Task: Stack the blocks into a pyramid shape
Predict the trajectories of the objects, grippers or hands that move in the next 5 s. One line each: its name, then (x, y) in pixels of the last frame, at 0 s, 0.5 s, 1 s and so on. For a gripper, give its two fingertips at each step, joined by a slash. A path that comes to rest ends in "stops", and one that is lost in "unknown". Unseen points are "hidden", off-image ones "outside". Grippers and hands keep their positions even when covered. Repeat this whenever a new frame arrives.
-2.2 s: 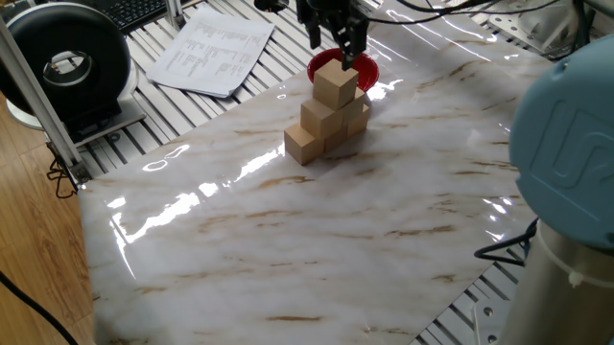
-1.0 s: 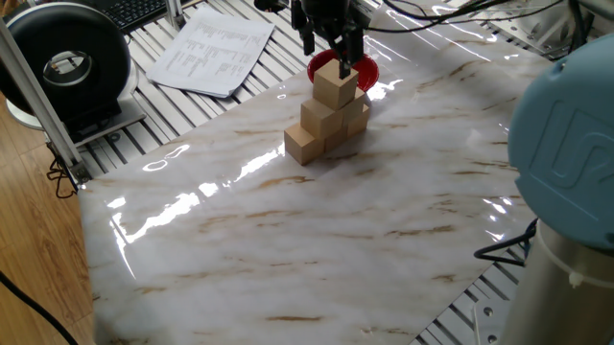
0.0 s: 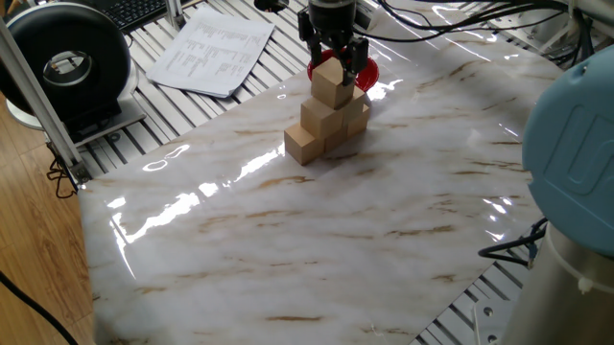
gripper: (345, 85)/(316, 66) (346, 86)/(318, 68) (348, 87)/(325, 71) (349, 88)/(327, 72) (348, 90)/(326, 73) (348, 90)/(326, 74) (349, 91)/(326, 75) (351, 88)/(320, 66) (351, 88)/(319, 66) (352, 87)/(320, 64) (355, 77)/(323, 54)

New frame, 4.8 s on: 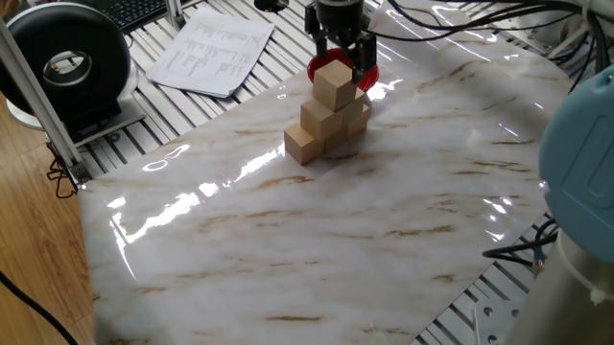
gripper: (354, 82)/(322, 59) (353, 76)/(322, 53) (325, 75)/(312, 62) (306, 69)/(305, 67) (293, 70)/(292, 70) (259, 69)/(259, 68) (238, 72)/(239, 71) (225, 76)/(225, 76) (214, 75)/(215, 75) (209, 74)/(209, 74) (205, 75)/(205, 74)

